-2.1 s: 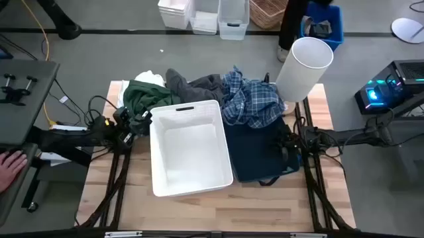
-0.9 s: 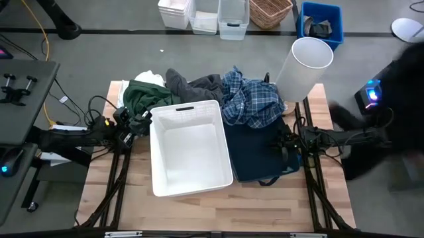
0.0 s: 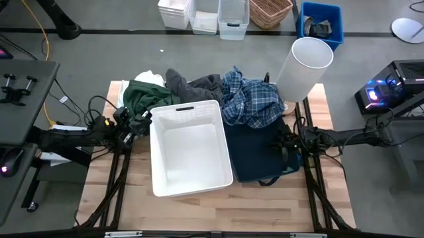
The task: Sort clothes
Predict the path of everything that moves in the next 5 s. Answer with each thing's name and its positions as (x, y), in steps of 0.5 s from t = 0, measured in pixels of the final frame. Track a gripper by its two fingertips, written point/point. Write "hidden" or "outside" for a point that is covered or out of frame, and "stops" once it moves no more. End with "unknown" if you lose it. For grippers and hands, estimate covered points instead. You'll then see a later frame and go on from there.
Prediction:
dark green garment: (149, 106) (149, 106) (149, 106) (149, 106) (149, 106) (151, 103) (153, 99) (157, 90) (159, 81) stops
robot's left gripper: (152, 122)/(152, 122) (152, 122)/(152, 122) (163, 89)/(163, 89) (154, 70)/(161, 73) (143, 93)/(152, 95) (146, 103)/(154, 105) (152, 108)/(153, 108) (149, 68)/(149, 68) (140, 70)/(140, 70) (150, 72)/(152, 73) (156, 51)/(157, 51)

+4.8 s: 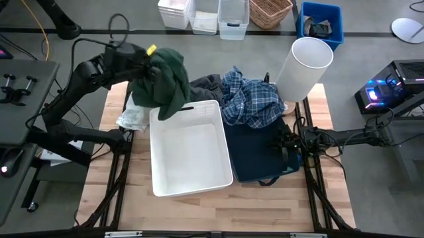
dark green garment: (161, 82) (161, 84) (164, 87) (169, 91) (172, 93) (172, 93) (172, 92) (172, 92) (181, 53) (159, 129) (199, 106)
robot's left gripper: (157, 63)/(157, 63) (152, 53)/(153, 54) (147, 79)/(149, 79) (154, 83)/(159, 85) (165, 84)/(170, 86) (158, 75)/(163, 78) (162, 79)/(170, 83) (167, 78)/(168, 79) (168, 32)/(168, 32) (138, 71)/(138, 71) (187, 78)/(187, 78)

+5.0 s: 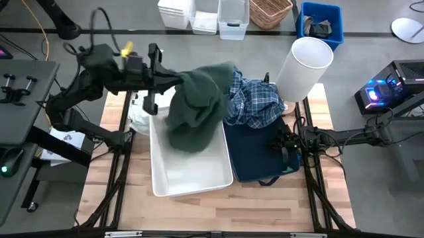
dark green garment: (199, 106) (208, 111) (174, 130) (183, 141) (193, 151) stops
dark gray garment: (195, 90) (195, 90) (195, 90) (195, 90) (195, 90) (195, 90) (195, 90) (195, 90) (197, 88) (192, 68) (187, 114)
robot's left gripper: (187, 78)/(187, 78) (174, 91)/(174, 91) (188, 108)/(188, 108) (187, 124)/(187, 125) (203, 106)/(206, 116) (192, 72)/(201, 77) (184, 79)/(191, 87) (185, 91)/(188, 97) (192, 84)/(192, 84) (187, 42)/(187, 42) (173, 70)/(173, 70)

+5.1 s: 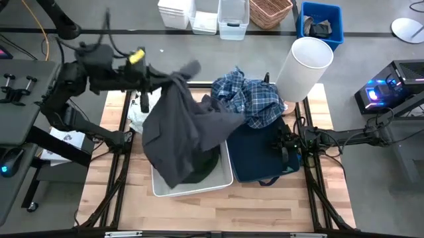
dark gray garment: (186, 127) (192, 126) (192, 141) stops
robot's left gripper: (175, 78)/(175, 78) (163, 115)/(163, 115) (182, 147)/(182, 147) (178, 158)/(178, 158) (188, 150)/(191, 155) (177, 144)/(178, 155) (173, 130)/(174, 140) (163, 101)/(166, 106) (161, 93)/(167, 98) (163, 98)/(166, 107) (161, 101)/(163, 110)
robot's right gripper: (262, 145)/(262, 145) (262, 145)/(262, 145) (262, 145)/(262, 145) (262, 145)/(262, 145) (262, 145)/(262, 145) (262, 145)/(262, 145) (262, 145)/(262, 145) (264, 129)/(264, 129) (255, 112)/(255, 111) (235, 103)/(241, 92) (237, 107)/(246, 99)

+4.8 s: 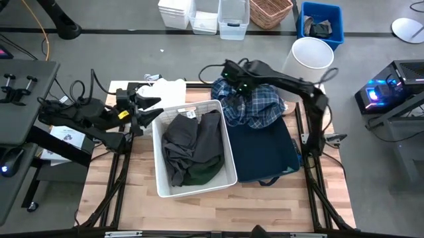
blue plaid shirt: (248, 100) (248, 100) (248, 102) (247, 88) (256, 114) (264, 140) (263, 145) (221, 114) (210, 123) (200, 133) (189, 143)
robot's left gripper: (161, 100)/(163, 109) (161, 100)/(163, 110) (158, 94)/(161, 103) (156, 90)/(160, 98) (153, 87)/(158, 94) (152, 86)/(158, 93) (152, 86)/(158, 93) (153, 87)/(159, 94) (153, 87)/(159, 94) (150, 83)/(158, 92) (150, 80)/(159, 89)
robot's right gripper: (232, 100)/(241, 91) (240, 117)/(248, 110) (238, 106)/(238, 105) (253, 78)/(253, 77) (315, 106)/(315, 106) (270, 146)/(270, 145) (254, 160)/(254, 159) (220, 102)/(220, 101) (188, 129)/(188, 128) (200, 150)/(199, 150) (201, 154)/(201, 154)

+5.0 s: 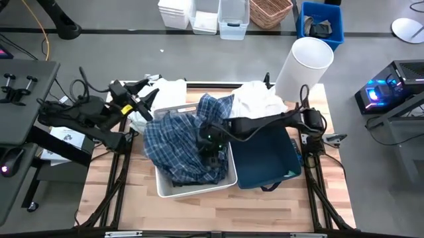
robot's left gripper: (150, 80)/(159, 89) (166, 90)/(174, 100) (170, 100)/(177, 108) (193, 126)/(200, 136) (196, 134)/(203, 141) (195, 133)/(203, 140) (194, 103)/(202, 112) (176, 77)/(186, 86) (179, 81)/(188, 91) stops
robot's right gripper: (201, 154)/(201, 154) (209, 155)/(207, 143) (224, 125)/(224, 112) (231, 110)/(233, 100) (223, 106)/(223, 96) (217, 111)/(217, 110) (221, 106)/(221, 106) (226, 107)/(226, 107) (253, 144)/(252, 135) (240, 139)/(243, 125) (231, 129)/(236, 116)

